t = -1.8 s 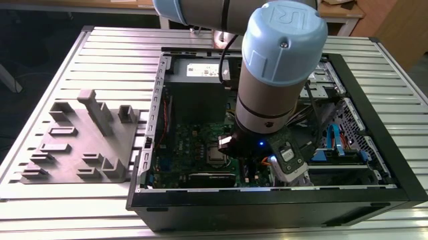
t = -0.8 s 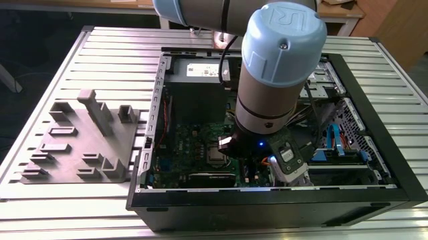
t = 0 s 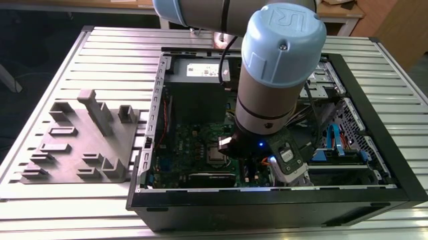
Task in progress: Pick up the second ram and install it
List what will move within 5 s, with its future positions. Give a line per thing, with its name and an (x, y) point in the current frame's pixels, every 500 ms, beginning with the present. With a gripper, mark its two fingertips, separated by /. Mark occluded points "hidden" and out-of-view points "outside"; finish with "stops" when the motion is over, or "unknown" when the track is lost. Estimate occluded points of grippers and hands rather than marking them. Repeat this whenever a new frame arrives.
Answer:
gripper: (250, 166)/(250, 166) (250, 166)/(250, 166) (250, 166)/(250, 166) (250, 167)/(250, 167) (250, 166)/(250, 166) (250, 164)/(250, 164) (251, 163)/(251, 163) (250, 161)/(250, 161) (249, 156)/(249, 156) (249, 152)/(249, 152) (248, 149)/(248, 149)

